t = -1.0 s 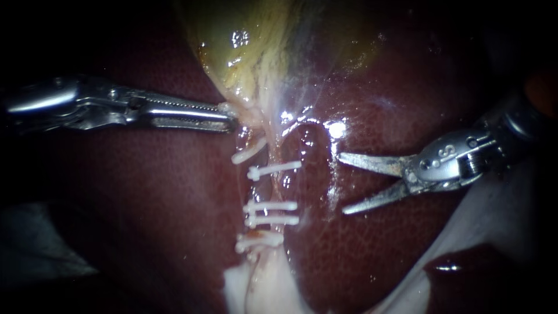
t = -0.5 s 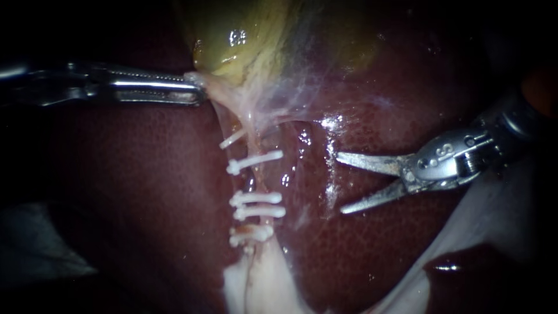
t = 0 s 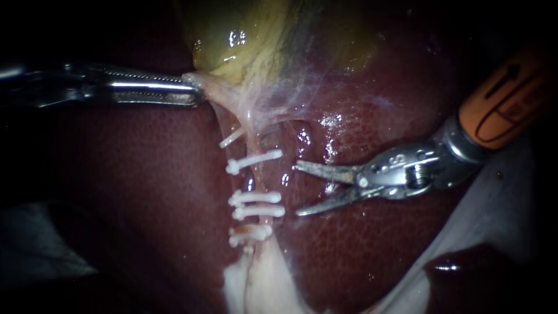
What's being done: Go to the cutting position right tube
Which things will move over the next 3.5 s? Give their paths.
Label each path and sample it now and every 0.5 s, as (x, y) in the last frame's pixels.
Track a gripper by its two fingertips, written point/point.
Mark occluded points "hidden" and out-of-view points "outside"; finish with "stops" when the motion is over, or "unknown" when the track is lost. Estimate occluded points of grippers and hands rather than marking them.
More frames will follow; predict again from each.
pink tube with white clips: (259, 178) (259, 178) (259, 178) (250, 180) (240, 179) (236, 180) (242, 182) (246, 184)
right gripper: (295, 165)/(296, 214) (274, 168)/(275, 210) (248, 173)/(251, 211) (218, 168)/(222, 205) (198, 164)/(201, 200) (193, 165)/(194, 200) (195, 169)/(195, 203) (194, 175)/(194, 209)

